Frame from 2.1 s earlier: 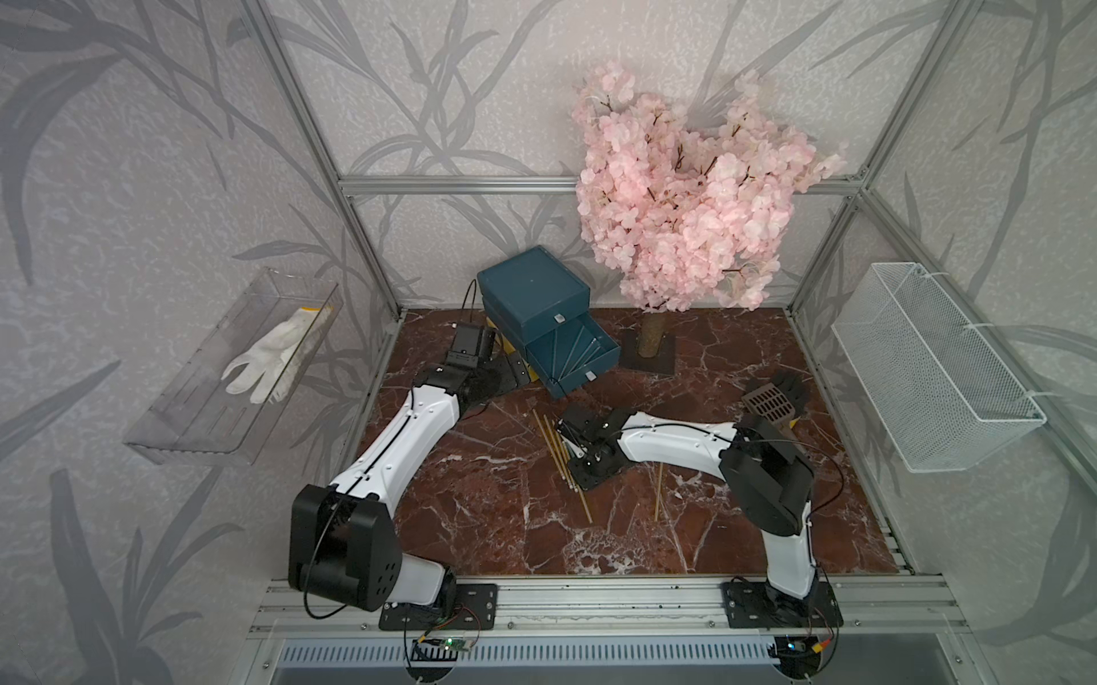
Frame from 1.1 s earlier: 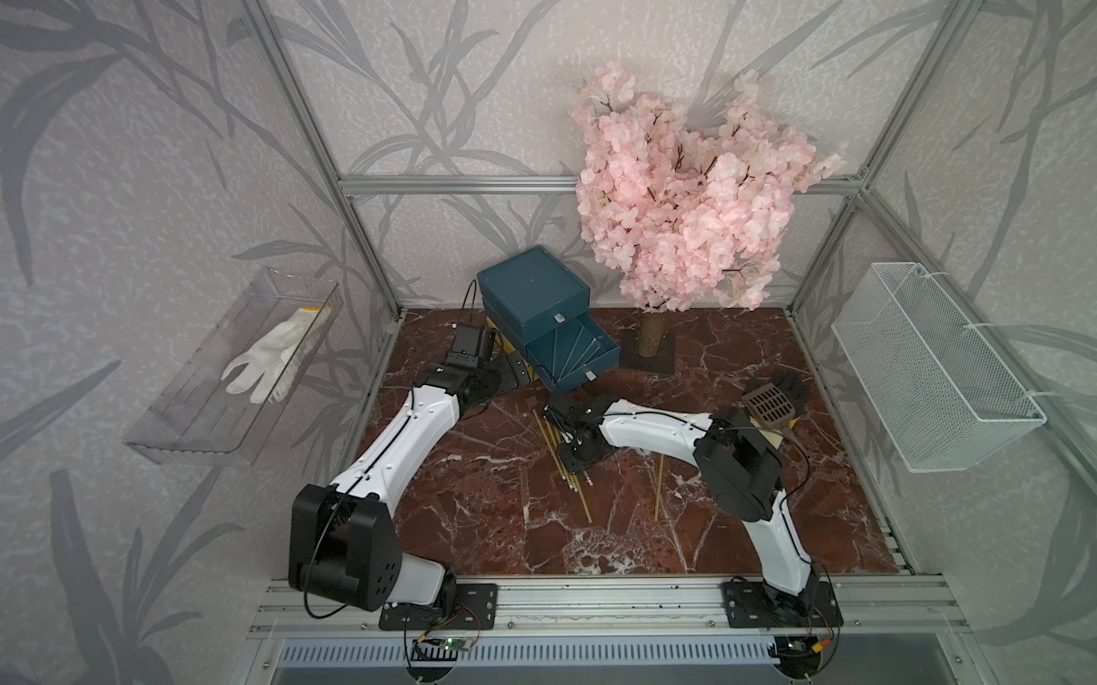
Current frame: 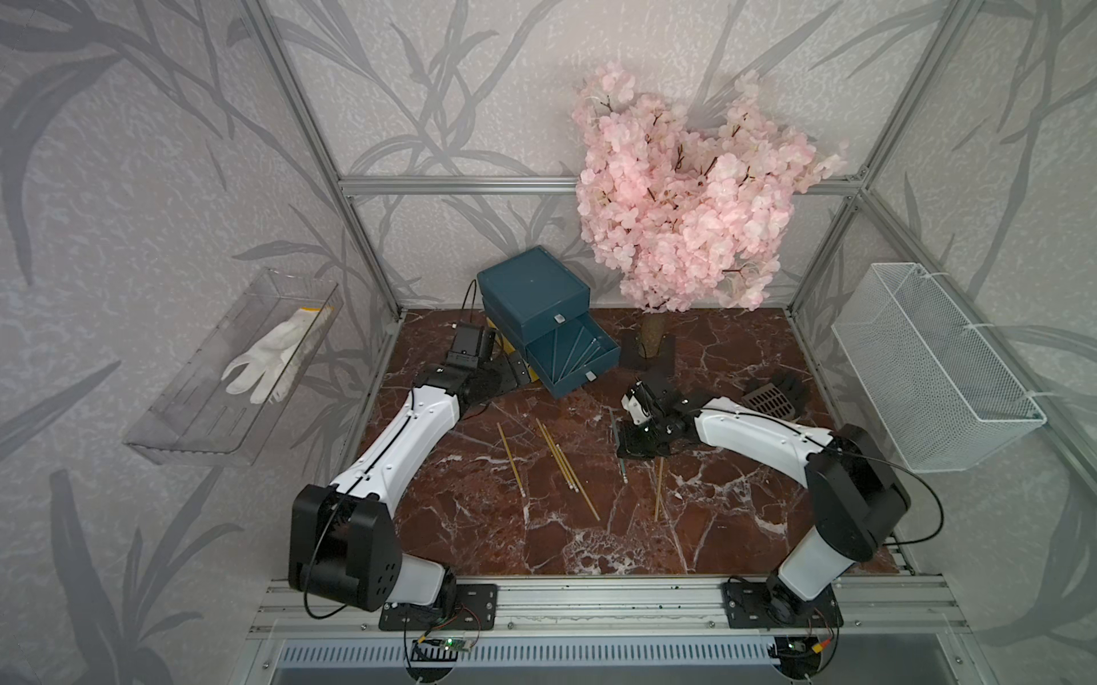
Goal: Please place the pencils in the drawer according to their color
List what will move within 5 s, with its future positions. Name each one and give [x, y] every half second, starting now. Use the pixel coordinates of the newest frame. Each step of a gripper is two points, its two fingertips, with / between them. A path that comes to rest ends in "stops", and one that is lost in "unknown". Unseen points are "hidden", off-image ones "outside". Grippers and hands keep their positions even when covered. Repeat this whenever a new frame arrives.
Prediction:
teal pencil: [619, 449] [606, 399] [578, 361] [557, 340] [555, 346] hidden hidden [571, 358] stops
robot's left gripper: [486, 388]/[524, 370] [487, 384]/[525, 367] [487, 384]/[525, 366] [487, 384]/[525, 366] [483, 383]/[522, 366] [458, 374]/[499, 354] [454, 375]/[495, 354] [471, 373]/[511, 355] [491, 363]/[528, 350] [516, 378]/[550, 365] [507, 347]/[544, 333]
robot's right gripper: [619, 455]/[621, 455] [606, 403]/[608, 403] [576, 366]/[577, 367] [565, 345]/[565, 346] [563, 343]/[571, 352] [512, 341]/[515, 343] [517, 347]/[519, 348] [575, 366]/[581, 368] [611, 373]/[618, 378] [598, 367]/[603, 371] [599, 367]/[604, 372]

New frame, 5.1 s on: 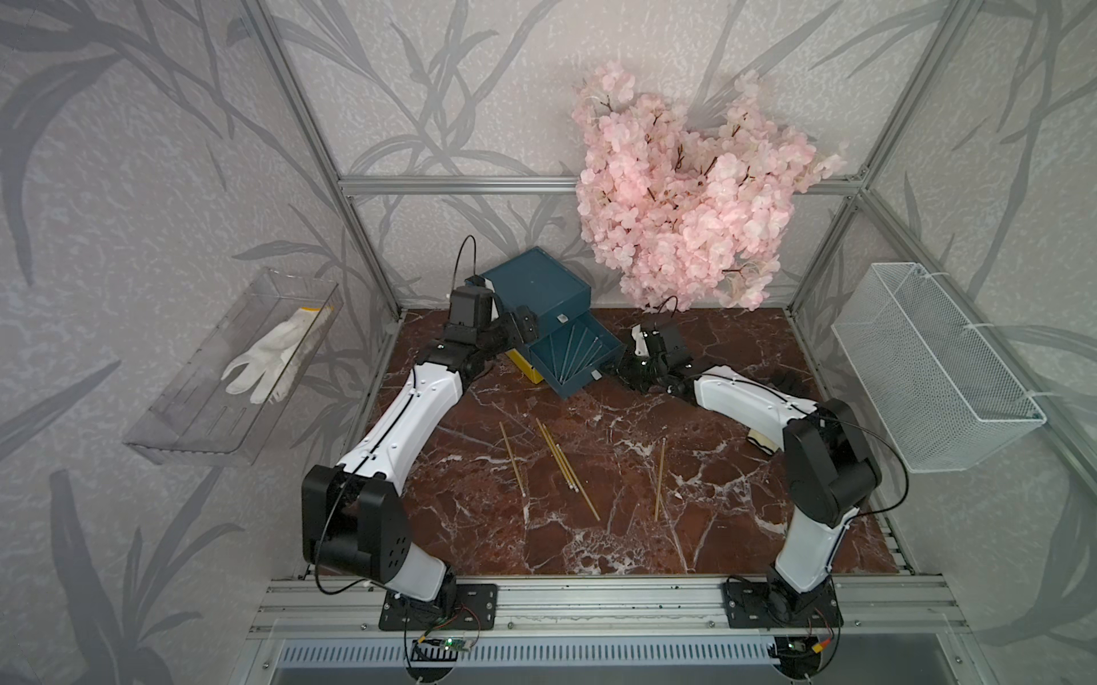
teal drawer: [574, 354] [574, 354] [545, 337] stops
yellow drawer: [538, 349] [538, 349] [538, 349] [538, 349] [538, 349] [538, 349] [545, 354] [562, 367] [569, 373] stops
robot's left gripper: [497, 333]/[534, 318] [480, 309]/[517, 294] [487, 310]/[523, 296] [492, 311]/[527, 297] [494, 312]/[529, 297] [494, 312]/[529, 297] [494, 312]/[529, 297] [495, 312]/[529, 297] [494, 313]/[528, 298] [484, 331]/[520, 315] [482, 355]/[519, 339]
robot's right gripper: [601, 367]/[606, 371] [597, 375]/[598, 375] [558, 344]/[559, 346] [558, 357]/[568, 369] [563, 355]/[574, 370] [554, 348]/[564, 363] [560, 357]/[569, 370] [584, 384]/[592, 396] [589, 386]/[604, 398] [587, 446]/[605, 443] [591, 508]/[605, 495]

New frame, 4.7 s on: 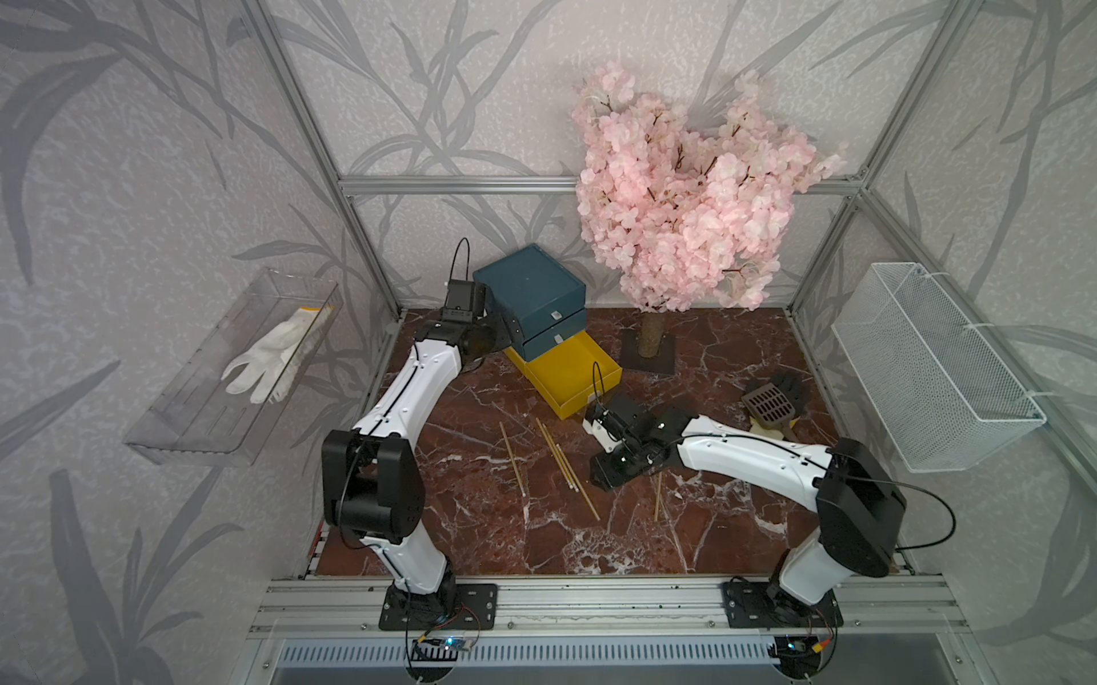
yellow pencil: [511, 459] [511, 459] [482, 476] [376, 560] [355, 577] stops
yellow pencil: [555, 454] [555, 454] [494, 505] [445, 534] hidden hidden hidden hidden hidden hidden hidden
yellow pencil: [560, 456] [560, 456] [523, 486] [499, 515] [479, 537] [471, 545] stops
yellow pencil: [579, 483] [579, 483] hidden hidden hidden [602, 471] [606, 473] [609, 474] [605, 483] [612, 490] [596, 435]
robot's right gripper: [592, 481]/[609, 473] [587, 512]/[600, 499] [595, 497]/[597, 495] [614, 490]/[616, 489] [610, 488]/[622, 479] [603, 473]/[604, 472] [616, 471]/[618, 470] [593, 465]/[607, 456] [587, 464]/[591, 461] [596, 469]/[598, 468] [594, 413]/[596, 413]

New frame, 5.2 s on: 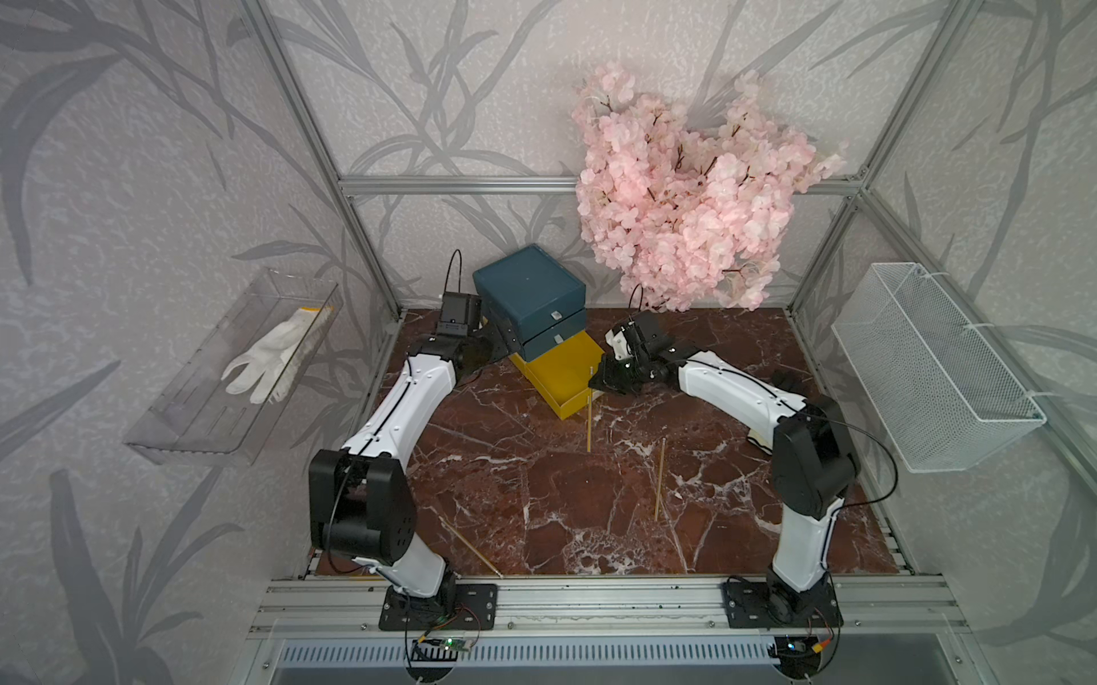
yellow pencil: [590, 413] [584, 387] stops
yellow pencil: [660, 479] [660, 479] [660, 479] [660, 479] [660, 479] [660, 479] [661, 481] [652, 479] [623, 449] [591, 392] [584, 373]
robot's right gripper: [589, 385]/[590, 386] [578, 354]/[579, 355] [580, 338]/[582, 339] [569, 357]/[584, 364] [610, 385]/[628, 390] [655, 454]/[674, 455] [655, 464]/[666, 464] [656, 463]/[659, 463] [624, 432]/[626, 433] [592, 365]/[594, 366] [582, 341]/[584, 342]

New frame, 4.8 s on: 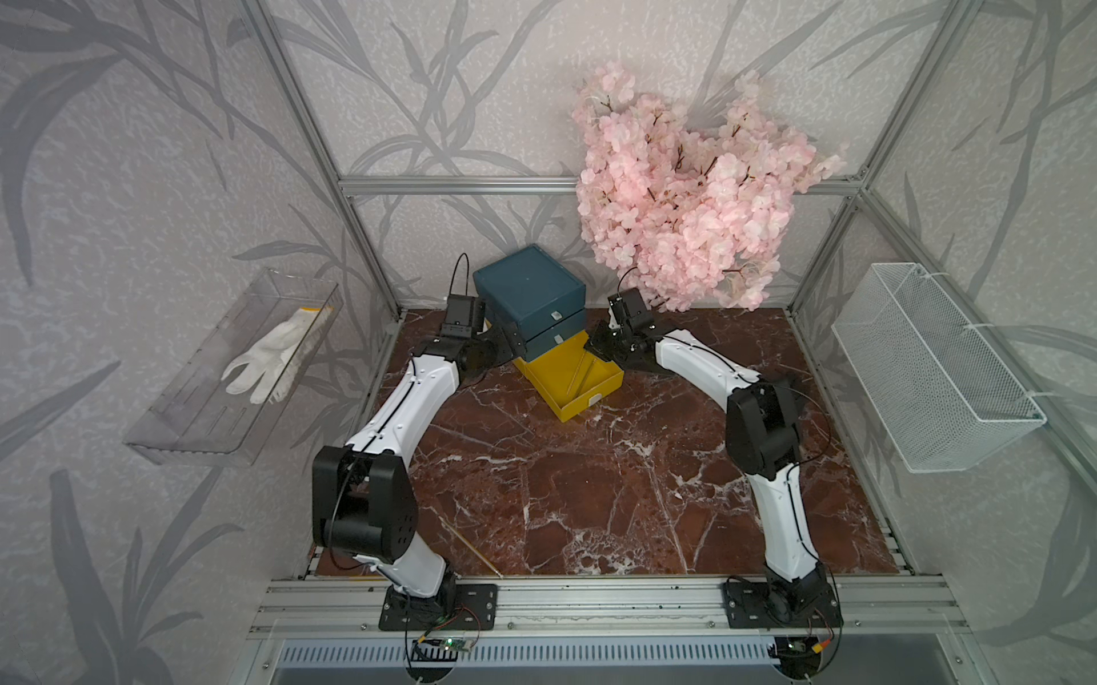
yellow pencil: [471, 545] [471, 545] [471, 545] [471, 545] [471, 545] [471, 545] [471, 545] hidden hidden [533, 466] [533, 466]
robot's left gripper: [489, 361]/[524, 342] [488, 361]/[524, 343] [483, 355]/[520, 337] [446, 371]/[484, 347] [412, 397]/[445, 364] [400, 390]/[428, 353] [398, 382]/[419, 342] [404, 381]/[421, 341] [410, 392]/[427, 352] [422, 392]/[441, 353] [435, 399]/[455, 362]
robot's right gripper: [584, 346]/[586, 348] [579, 351]/[584, 353] [576, 376]/[593, 379] [540, 480]/[557, 467] [502, 529]/[516, 506] [479, 563]/[492, 535] [484, 558]/[496, 535] [516, 520]/[522, 514] [541, 497]/[552, 488] [539, 480]/[549, 472] [541, 477]/[543, 476]

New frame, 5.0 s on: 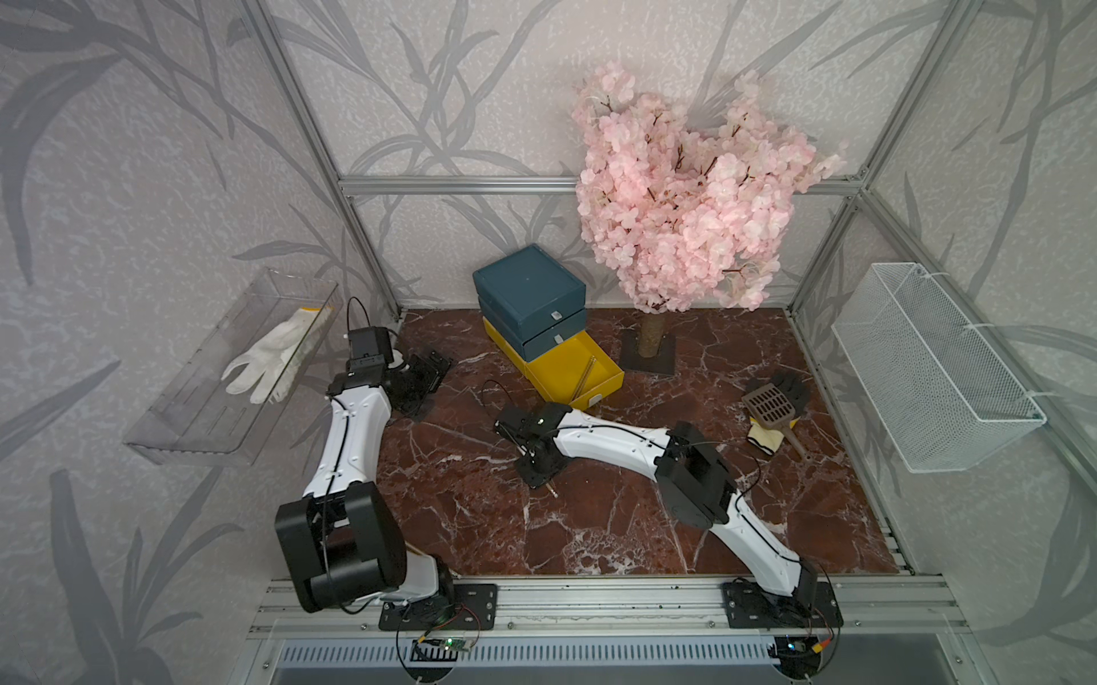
yellow pencil: [417, 550] [417, 550] [417, 550] [417, 550] [417, 550] [417, 550] [417, 550] [417, 550] [418, 547] [426, 532] [442, 497]
yellow pencil: [533, 466] [543, 444] [566, 398] [579, 382] stops
robot's left gripper: [435, 400]/[456, 363] [445, 408]/[467, 372] [451, 407]/[474, 372] [458, 406]/[482, 372] [456, 405]/[481, 372] [423, 410]/[451, 374] [417, 515]/[446, 470] [395, 553]/[414, 501] [411, 562]/[422, 511] [408, 544]/[418, 496] [455, 456]/[473, 418]
robot's right gripper: [542, 477]/[543, 476] [550, 466]/[552, 465] [564, 404]/[565, 404] [566, 387]/[567, 388] [561, 370]/[577, 378] [505, 467]/[524, 458] [536, 473]/[556, 465] [542, 472]/[562, 465] [557, 470]/[576, 466] [563, 463]/[582, 459] [567, 455]/[587, 453]

